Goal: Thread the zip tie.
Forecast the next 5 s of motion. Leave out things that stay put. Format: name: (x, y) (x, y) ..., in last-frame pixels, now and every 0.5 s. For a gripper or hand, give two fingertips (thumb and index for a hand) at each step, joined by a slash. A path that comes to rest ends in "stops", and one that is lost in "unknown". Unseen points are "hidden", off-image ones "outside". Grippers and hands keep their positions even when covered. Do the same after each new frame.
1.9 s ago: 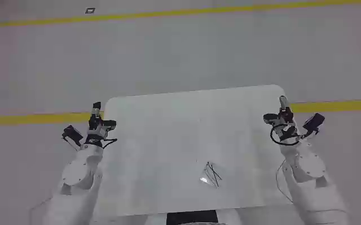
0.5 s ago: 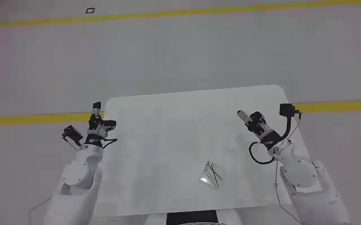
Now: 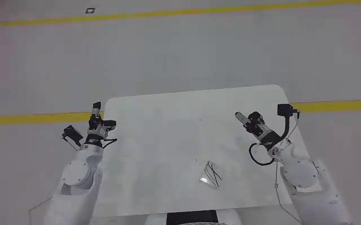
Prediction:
robot's right gripper: (236, 114)/(251, 116) (214, 138)/(239, 126) (213, 143)/(238, 129) (206, 166)/(228, 141) (205, 170)/(227, 144) (205, 170)/(227, 144) (205, 172)/(226, 146) (199, 191)/(222, 164) (195, 190)/(220, 165) (193, 187)/(221, 167) (194, 184)/(221, 165)

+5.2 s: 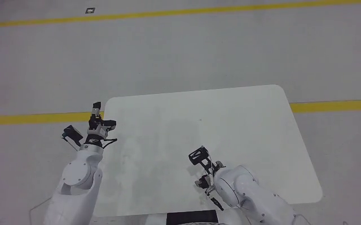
robot's right gripper: (194, 184)/(222, 166) (195, 182)/(222, 163) (202, 177)/(216, 168) (209, 174)/(214, 171) (210, 175)/(212, 173) stops

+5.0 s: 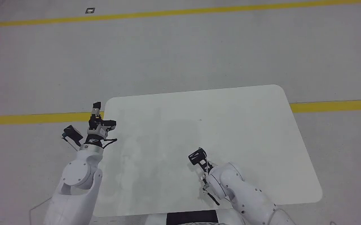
black zip tie: hidden hidden hidden hidden (206, 175) (201, 173) (201, 174) (201, 175) (201, 172) (198, 161) (196, 154)
robot's left gripper: (110, 122)/(97, 103) (110, 122)/(97, 103) (110, 122)/(97, 103) (110, 122)/(97, 103) (110, 122)/(97, 103) (110, 122)/(97, 103) (110, 122)/(97, 103) (110, 122)/(97, 103) (113, 122)/(100, 103) (135, 131)/(128, 115) (155, 141)/(150, 127)
robot's right gripper: (209, 175)/(210, 174) (209, 175)/(211, 174) (209, 174)/(210, 174) (210, 175)/(210, 174) (206, 174)/(206, 174) (201, 172)/(201, 172) (201, 174)/(201, 174) (201, 174)/(201, 174) (200, 173)/(200, 172) (197, 158)/(197, 158) (194, 153)/(194, 153)

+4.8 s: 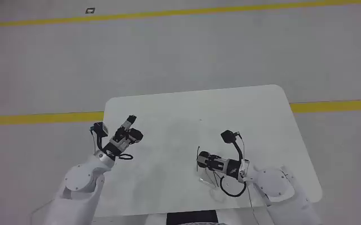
black zip tie: (197, 159) (194, 148) (196, 140) (201, 133) (198, 134) (195, 135) (193, 136) (194, 136) (195, 136) (192, 138) (191, 138)
robot's left gripper: (139, 133)/(133, 117) (161, 144)/(158, 132) (172, 155)/(172, 146) (174, 151)/(174, 142) (181, 149)/(181, 142) (182, 148)/(183, 141) (184, 148)/(185, 141) (186, 148)/(187, 143) (188, 147)/(189, 145) stops
robot's right gripper: (197, 158)/(197, 158) (194, 147)/(194, 147) (196, 138)/(196, 138) (202, 132)/(202, 132) (196, 133)/(196, 133) (194, 134)/(194, 134) (194, 134)/(194, 134) (195, 134)/(196, 134) (195, 133)/(195, 134) (193, 136)/(193, 136) (193, 136)/(193, 137)

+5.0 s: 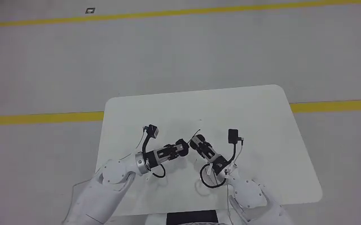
black zip tie: (191, 138) (186, 141) (182, 145) (177, 152) (176, 156) (177, 157) stops
robot's left gripper: (188, 145)/(188, 145) (184, 145)/(184, 145) (177, 151)/(177, 151) (169, 157)/(169, 157) (170, 164)/(170, 164) stops
robot's right gripper: (193, 136)/(193, 137) (195, 133)/(198, 138) (199, 134)/(202, 145) (204, 133)/(197, 150) (201, 135)/(192, 156) (201, 138)/(191, 161) (203, 136)/(190, 156) (195, 145)/(191, 152) (191, 150)/(190, 152) stops

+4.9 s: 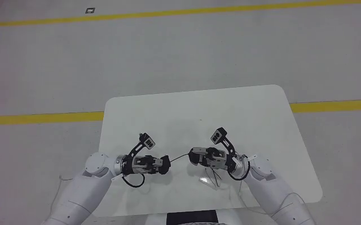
black zip tie: (179, 157) (179, 156) (180, 156) (183, 153) (186, 147) (186, 146) (184, 149) (181, 153) (177, 155) stops
robot's left gripper: (170, 164)/(170, 164) (170, 164)/(170, 164) (170, 164)/(170, 164) (171, 165)/(169, 162) (171, 171)/(159, 156) (172, 172)/(161, 158) (173, 167)/(163, 156) (175, 167)/(165, 156) (177, 167)/(167, 155) (179, 167)/(170, 156) (180, 166)/(172, 154)
robot's right gripper: (192, 149)/(188, 154) (190, 151)/(188, 153) (189, 152)/(189, 152) (191, 150)/(190, 150) (197, 142)/(197, 142) (196, 142)/(195, 142) (193, 146)/(193, 146) (190, 149)/(190, 149) (186, 152)/(186, 152) (183, 152)/(183, 152) (182, 153)/(182, 153)

